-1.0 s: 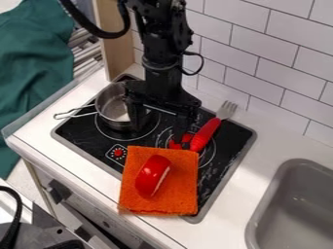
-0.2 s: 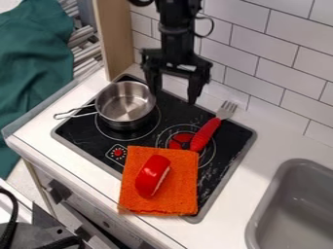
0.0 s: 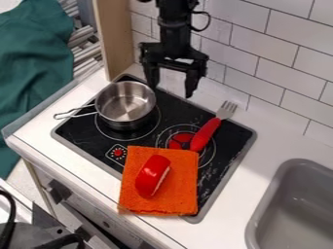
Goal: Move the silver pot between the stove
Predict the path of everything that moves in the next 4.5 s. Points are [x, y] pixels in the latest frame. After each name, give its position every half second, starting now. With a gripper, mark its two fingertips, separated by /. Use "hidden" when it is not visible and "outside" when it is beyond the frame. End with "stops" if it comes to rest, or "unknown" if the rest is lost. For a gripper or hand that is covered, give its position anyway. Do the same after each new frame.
silver pot: [124, 106] [124, 106] [124, 106] [124, 106] [117, 106] [115, 96] [123, 87] [144, 96] [145, 109] [147, 113]
gripper: [152, 89]/[188, 98] [137, 101]/[171, 109] [131, 119]/[164, 125] [134, 118]/[157, 123] [134, 113]/[147, 116] [136, 99]/[146, 101] [146, 91]/[156, 94] [166, 104]/[175, 108] [163, 118]/[174, 122] [162, 125]/[178, 130]

